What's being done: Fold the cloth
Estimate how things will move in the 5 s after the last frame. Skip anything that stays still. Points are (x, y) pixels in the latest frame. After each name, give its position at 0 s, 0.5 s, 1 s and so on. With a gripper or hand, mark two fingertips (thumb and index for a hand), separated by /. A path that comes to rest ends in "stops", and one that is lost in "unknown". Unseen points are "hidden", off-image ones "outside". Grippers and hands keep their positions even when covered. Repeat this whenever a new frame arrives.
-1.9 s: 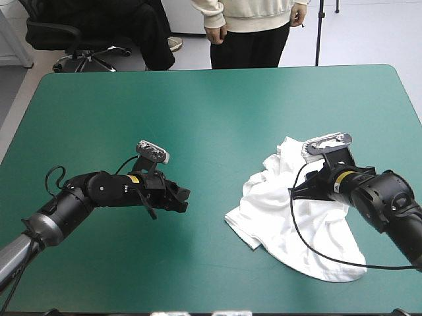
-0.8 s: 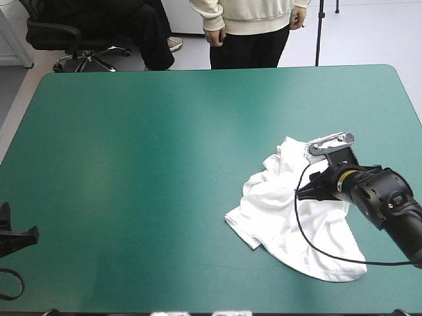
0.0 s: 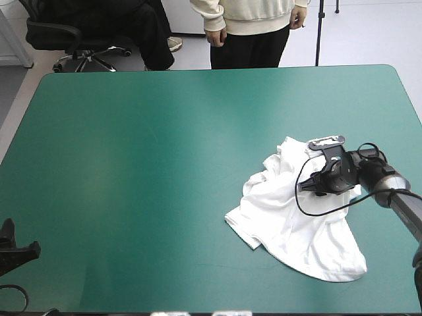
white T-shirt: (298, 211) (282, 211) (253, 212) (224, 213) (202, 213) stops
left gripper: (10, 219)/(5, 223) (13, 218)/(9, 223) (31, 222)/(37, 226) (49, 226)/(66, 229) (73, 228)/(95, 233) (118, 222)/(123, 242) (145, 217)/(141, 246) (150, 217)/(146, 242) (150, 222)/(147, 238) (150, 227)/(148, 233) (141, 225)/(139, 229)
right gripper: (318, 195)/(314, 176) (297, 186)/(296, 182) (263, 186)/(259, 178) (229, 185)/(222, 174) (218, 189)/(209, 174) (277, 203)/(268, 186) (307, 211)/(299, 192) (302, 212)/(295, 195) (288, 216)/(281, 200) (274, 220)/(268, 206) (277, 210)/(274, 205)

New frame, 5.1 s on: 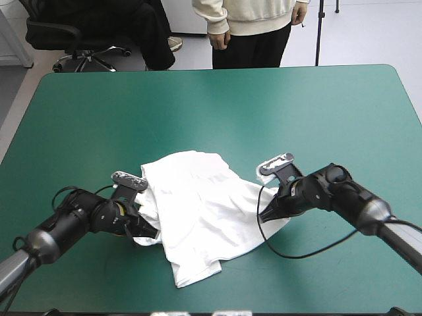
white T-shirt: (204, 213) (198, 177) (187, 142) (197, 155) (204, 172) (208, 172) stops
left gripper: (140, 224)/(138, 229) (82, 159)/(83, 164) outside outside (107, 100)/(109, 103) (122, 95)/(124, 99) (121, 99)/(122, 110) (109, 109)/(108, 130) (117, 147)/(112, 169) (111, 133)/(105, 152) (117, 143)/(114, 151)
right gripper: (277, 209)/(274, 205) (313, 125)/(314, 119) (365, 70)/(371, 64) outside (298, 101)/(299, 96) (309, 93)/(310, 89) (318, 94)/(319, 84) (324, 100)/(324, 84) (315, 139)/(312, 118) (315, 147)/(308, 125) (315, 148)/(308, 126)
hand on the left: (228, 43)/(223, 49) (222, 41)/(217, 47) (220, 39)/(216, 45) (223, 41)/(218, 47) (221, 40)/(217, 46) (222, 40)/(218, 46) (211, 43)/(206, 49) (192, 48)/(187, 53) (181, 46)/(177, 51) stops
hand on the right: (293, 21)/(297, 25) (290, 26)/(294, 30) (290, 27)/(294, 32) (291, 25)/(295, 30) (290, 26)/(294, 30) (290, 25)/(294, 29) (282, 28)/(286, 33) (269, 35)/(273, 40) (262, 32)/(265, 37) stops

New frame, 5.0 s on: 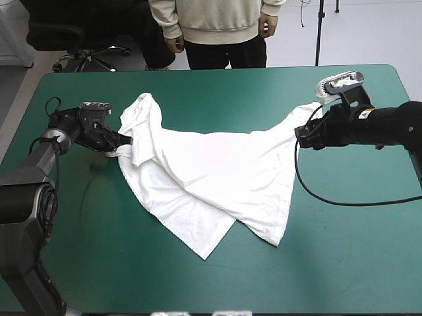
white T-shirt: (210, 172) (210, 172) (210, 172) (210, 172) (210, 171) (202, 160) (204, 131) (213, 140) (202, 179) (203, 180) (210, 172)
left gripper: (117, 145)/(115, 151) (117, 147)/(115, 151) (117, 147)/(115, 151) (117, 147)/(115, 151) (116, 145)/(114, 149) (79, 95)/(80, 99) (23, 39)/(24, 44) outside (76, 52)/(78, 57) (95, 67)/(97, 71) (119, 84)/(118, 91)
right gripper: (315, 148)/(309, 126) (288, 200)/(277, 180) (283, 211)/(275, 196) (277, 222)/(274, 211) (273, 229)/(273, 223) (292, 135)/(292, 129) (352, 38)/(355, 34) outside (292, 71)/(291, 66) (295, 73)/(295, 68) (299, 81)/(295, 73)

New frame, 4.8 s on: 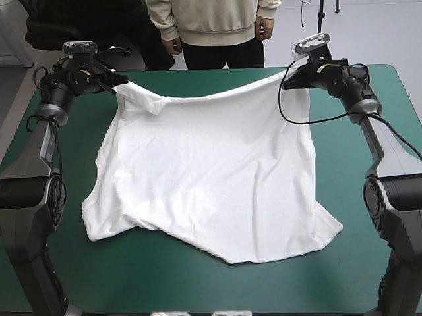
white T-shirt: (210, 170) (210, 175) (210, 175) (210, 175) (210, 175) (210, 175) (210, 175) (203, 175) (126, 176) (117, 176) (115, 176)
left gripper: (114, 80)/(115, 85) (128, 91)/(124, 104) (107, 80)/(104, 100) (100, 153)/(98, 177) (99, 198)/(97, 223) (100, 219)/(97, 244) (100, 220)/(97, 230) (88, 204)/(87, 210) (8, 125)/(8, 131) (0, 110)/(0, 125) (19, 108)/(18, 131)
right gripper: (299, 74)/(298, 70) (299, 95)/(290, 80) (320, 77)/(312, 59) (327, 106)/(318, 88) (311, 127)/(307, 116) (302, 139)/(300, 132) (302, 141)/(299, 134) (302, 139)/(299, 132) (301, 133)/(298, 126) stops
hand on the left: (180, 49)/(175, 54) (181, 49)/(176, 55) (181, 49)/(176, 55) (181, 49)/(176, 54) (182, 41)/(178, 46) (192, 26)/(190, 30) outside outside (184, 49)/(179, 55) (189, 50)/(184, 55) (200, 45)/(195, 51)
hand on the right: (257, 36)/(261, 41) (257, 36)/(261, 41) (257, 36)/(261, 41) (257, 36)/(261, 41) (257, 40)/(261, 46) (255, 48)/(260, 53) (253, 57)/(258, 62) (251, 56)/(256, 61) (262, 41)/(266, 47) (270, 37)/(274, 42) (281, 35)/(285, 40)

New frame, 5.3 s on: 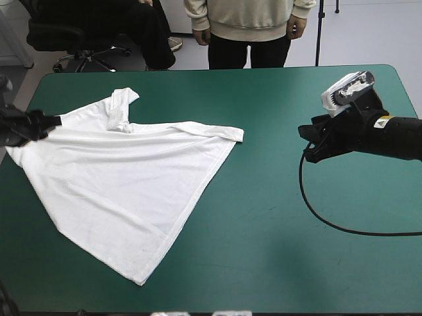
white T-shirt: (115, 176) (115, 176) (115, 176) (115, 176) (115, 176) (115, 176) (115, 176) (115, 176) (118, 169) (121, 162) (131, 150)
left gripper: (41, 112)/(39, 137) (83, 166)/(75, 191) (125, 220)/(111, 244) (149, 255)/(130, 277) (148, 267)/(131, 281) (142, 268)/(138, 272) (142, 268)/(138, 272) (142, 268)/(138, 272) (141, 248)/(137, 252) (140, 226)/(137, 231) (127, 187)/(124, 191)
right gripper: (301, 135)/(298, 128) (298, 134)/(296, 127) (296, 134)/(293, 126) (295, 133)/(292, 126) (295, 133)/(292, 125) (287, 134)/(284, 126) (258, 141)/(250, 130) (242, 141)/(241, 128) (240, 128)/(239, 118) (239, 114)/(238, 107) (244, 92)/(244, 88)
hand on the left: (208, 40)/(204, 45) (219, 39)/(215, 45) (229, 39)/(225, 44) (233, 38)/(229, 43) (230, 36)/(225, 41) (226, 34)/(222, 39) (222, 34)/(218, 39) (218, 35)/(215, 39) (217, 36)/(213, 41) (215, 37)/(211, 42) (214, 38)/(210, 43)
hand on the right: (288, 34)/(292, 39) (299, 35)/(303, 41) (310, 36)/(313, 42) (313, 37)/(317, 43) (309, 38)/(313, 43) (306, 32)/(308, 38) (304, 16)/(299, 24) outside outside outside outside

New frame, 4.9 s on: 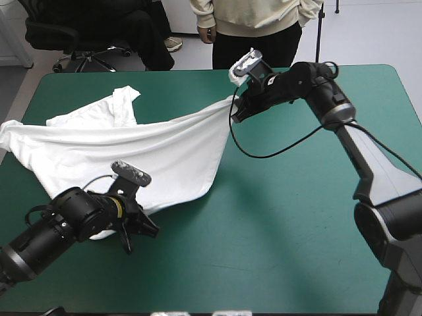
white T-shirt: (124, 157) (162, 121) (190, 97) (180, 119) (201, 123) (192, 60) (195, 70) (197, 117) (199, 151) (202, 171) (202, 176)
left gripper: (140, 209)/(136, 213) (70, 93)/(70, 95) (13, 0)/(17, 0) outside outside outside (97, 44)/(100, 48) (122, 145)/(122, 149) (110, 203)/(109, 208) (114, 222)/(109, 234) (120, 217)/(107, 240)
right gripper: (237, 103)/(237, 98) (272, 46)/(273, 44) (300, 0)/(302, 0) outside outside outside (293, 42)/(293, 37) (295, 131)/(295, 126) (314, 196)/(314, 191) (326, 229)/(321, 219) (331, 237)/(318, 217)

